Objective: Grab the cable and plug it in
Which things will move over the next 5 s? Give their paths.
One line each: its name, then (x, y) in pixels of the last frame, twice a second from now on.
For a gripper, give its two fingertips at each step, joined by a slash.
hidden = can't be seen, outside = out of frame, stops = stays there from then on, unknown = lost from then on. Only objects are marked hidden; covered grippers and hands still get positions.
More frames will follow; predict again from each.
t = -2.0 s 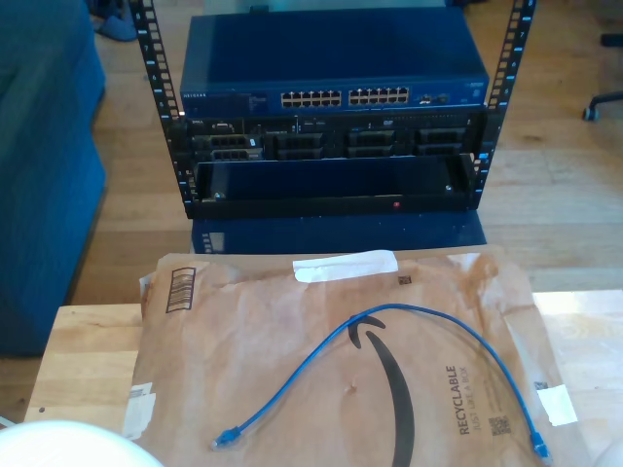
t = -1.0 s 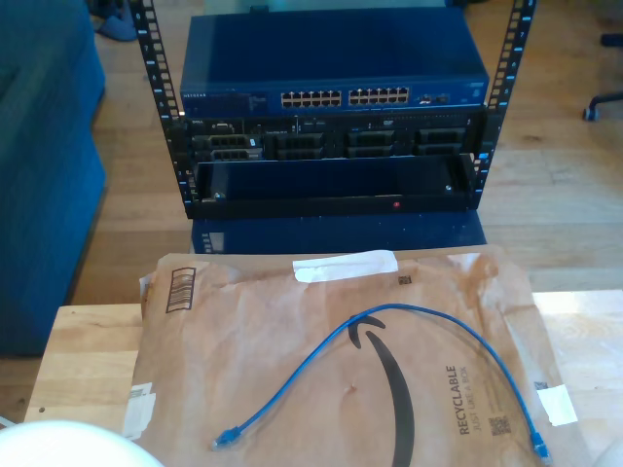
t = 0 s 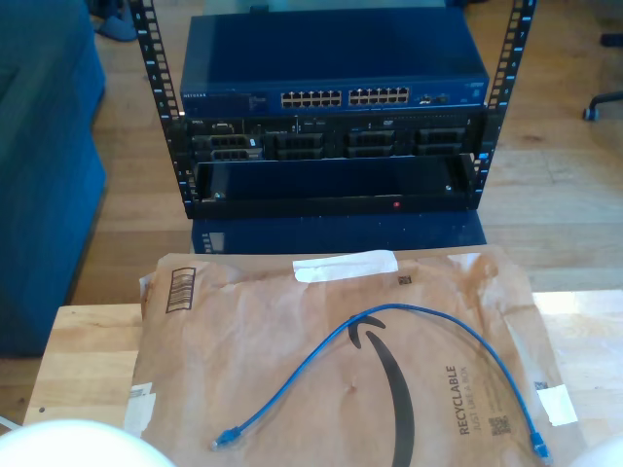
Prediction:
blue ethernet cable: (389, 370) (389, 370) (389, 370) (389, 370) (389, 370) (389, 370) (389, 370) (389, 370) (391, 366) (431, 351) (453, 335)
robot's left gripper: outside outside outside outside/(44, 449) outside/(45, 449) outside/(49, 452) outside/(51, 455) outside/(49, 453) outside/(47, 449) (61, 450)/(82, 387) (191, 288)/(198, 238)
robot's right gripper: outside outside outside (458, 354)/(494, 408) (292, 359)/(327, 409) (261, 383)/(299, 432) (242, 407)/(281, 455) (244, 400)/(274, 444) (252, 405)/(272, 439) (278, 358)/(281, 364) (341, 289)/(342, 295)

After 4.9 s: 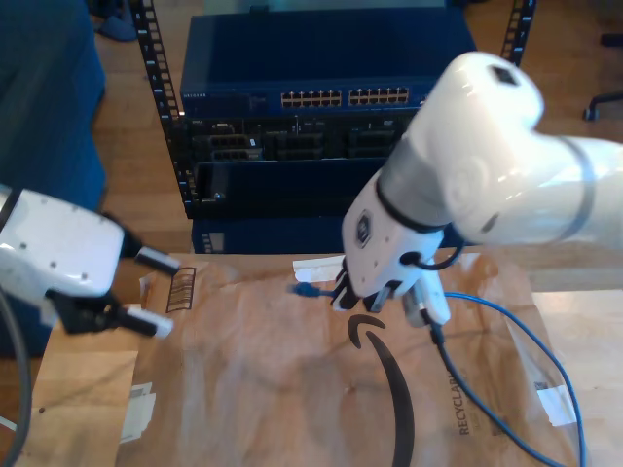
blue ethernet cable: (467, 336) (415, 334) (379, 333) (378, 333) (378, 333) (378, 334) (352, 330) (356, 295) (361, 283) stops
robot's left gripper: (159, 327)/(167, 273) (213, 275)/(221, 220) (224, 266)/(235, 217) (227, 264)/(236, 225) (231, 259)/(236, 235) (233, 252)/(236, 241) (221, 248)/(222, 245) (195, 185)/(201, 186) (184, 178)/(191, 180) (183, 177)/(190, 178) (190, 176)/(198, 177)
robot's right gripper: (344, 296)/(345, 302) (313, 268)/(314, 272) (280, 265)/(281, 270) (284, 266)/(285, 270) (284, 265)/(285, 270) (284, 267)/(285, 272) (286, 174)/(301, 242) (244, 125)/(259, 215) (202, 136)/(224, 228) (210, 142)/(225, 214) (214, 147)/(221, 189)

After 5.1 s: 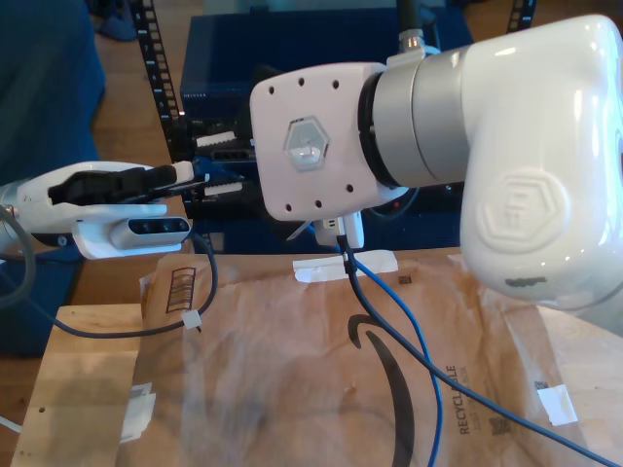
blue ethernet cable: (358, 284) (358, 284) (376, 270) (422, 282) (475, 300) (527, 316) (555, 311) (530, 313) (486, 316) (470, 316) (467, 324)
robot's left gripper: (190, 175)/(198, 176) (190, 174)/(198, 175) (176, 173)/(194, 175) (79, 178)/(121, 182) outside/(19, 404) outside outside outside outside outside outside
robot's right gripper: (214, 151)/(220, 187) (212, 157)/(218, 187) (213, 165)/(215, 176) (298, 109)/(298, 120) (378, 125)/(378, 134) (479, 135)/(479, 143) (513, 142)/(514, 149) (455, 148)/(456, 155) (399, 164)/(401, 171) (373, 152)/(375, 159) (375, 172)/(377, 179)

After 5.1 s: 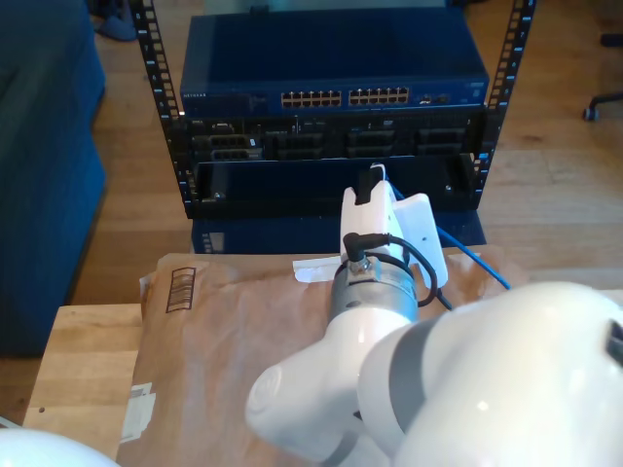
blue ethernet cable: (467, 326) (443, 311) (426, 295) (437, 304) (445, 303) (454, 293) (464, 281) (467, 268) (465, 267) (463, 264) (461, 262)
robot's right gripper: (376, 178)/(378, 184) (348, 152)/(351, 158) (319, 128)/(322, 134) (353, 140)/(356, 146) (368, 137)/(370, 143) (411, 133)/(411, 139) (422, 120)/(420, 126) (420, 111)/(419, 116) (414, 109)/(413, 114) (407, 106)/(406, 111) (409, 102)/(408, 107)

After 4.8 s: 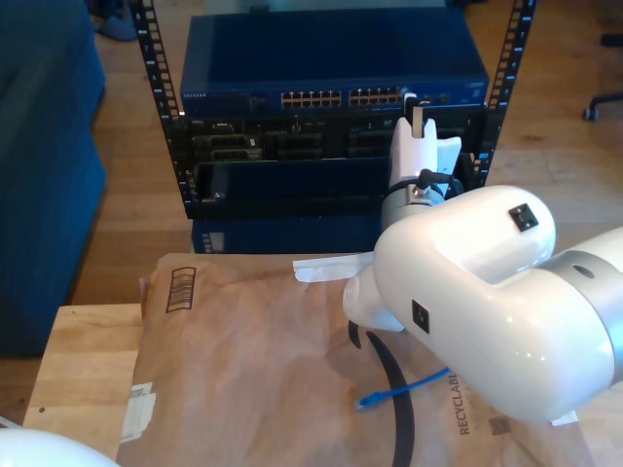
blue ethernet cable: (461, 263) (461, 261) (460, 260) (459, 260) (458, 259) (458, 259) (456, 259) (453, 258) (449, 258) stops
robot's right gripper: (407, 103)/(407, 108) (408, 103)/(408, 108) (408, 105)/(407, 111) (406, 104)/(406, 109) (406, 103)/(406, 108) (407, 103)/(406, 108) (401, 103)/(400, 108) (401, 101)/(400, 106) (402, 106)/(401, 114) (424, 132)/(423, 152) (448, 155)/(461, 202)

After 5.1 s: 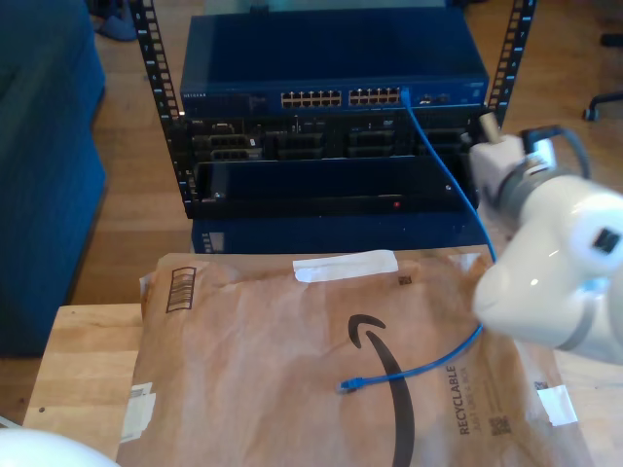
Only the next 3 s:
robot's right gripper: (473, 143)/(489, 200) outside outside outside outside outside outside

